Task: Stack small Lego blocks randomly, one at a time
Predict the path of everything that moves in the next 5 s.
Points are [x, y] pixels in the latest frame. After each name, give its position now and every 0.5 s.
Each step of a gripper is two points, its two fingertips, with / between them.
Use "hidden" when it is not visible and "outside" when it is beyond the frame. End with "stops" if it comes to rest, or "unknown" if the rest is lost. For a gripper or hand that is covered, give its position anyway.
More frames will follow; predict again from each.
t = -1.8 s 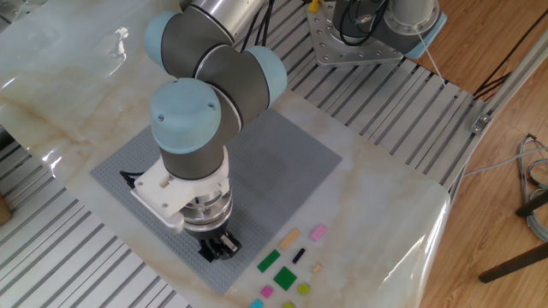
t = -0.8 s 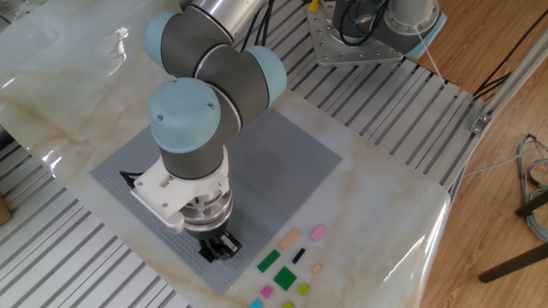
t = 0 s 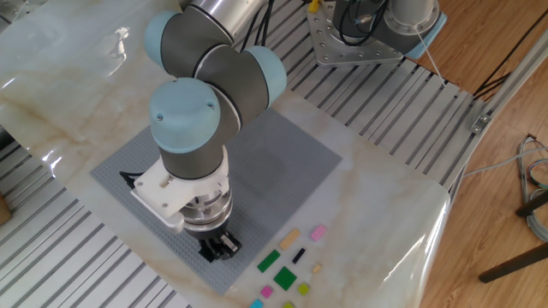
gripper: [217, 253]/[208, 245] [217, 254]/[207, 245] [219, 255]/[205, 244] [219, 256]/[203, 243] [219, 256]/[202, 243] [217, 253]/[201, 240] [208, 239]/[208, 239] [204, 237]/[204, 237] [204, 237]/[204, 237] [204, 233]/[204, 232] [203, 233]/[202, 232]

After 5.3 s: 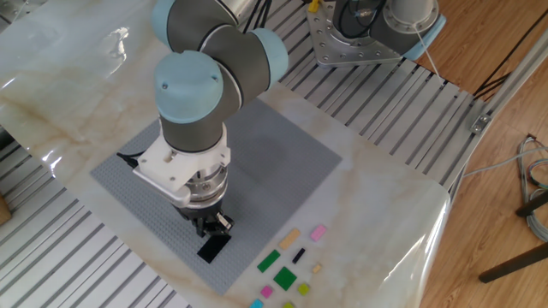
gripper: [204, 232]/[203, 231] [206, 232]/[206, 232] [208, 233]/[207, 233] [209, 234]/[208, 234] [209, 235]/[209, 234] [209, 234]/[209, 233] [209, 233]/[208, 233] [210, 238]/[210, 238] [211, 240]/[211, 240] [211, 238]/[211, 237] [210, 242]/[209, 242]

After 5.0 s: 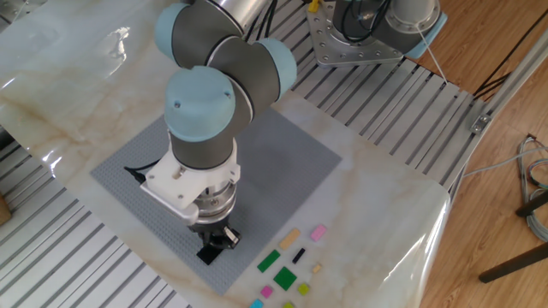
gripper: [210, 243]/[209, 243] [209, 251]/[208, 251] [210, 252]/[209, 251] [209, 251]/[208, 251] [209, 257]/[208, 256] [209, 258]/[208, 258] [210, 254]/[209, 254] [211, 247]/[211, 247] [215, 239]/[214, 238] [216, 237]/[215, 236] [202, 230]/[202, 229]

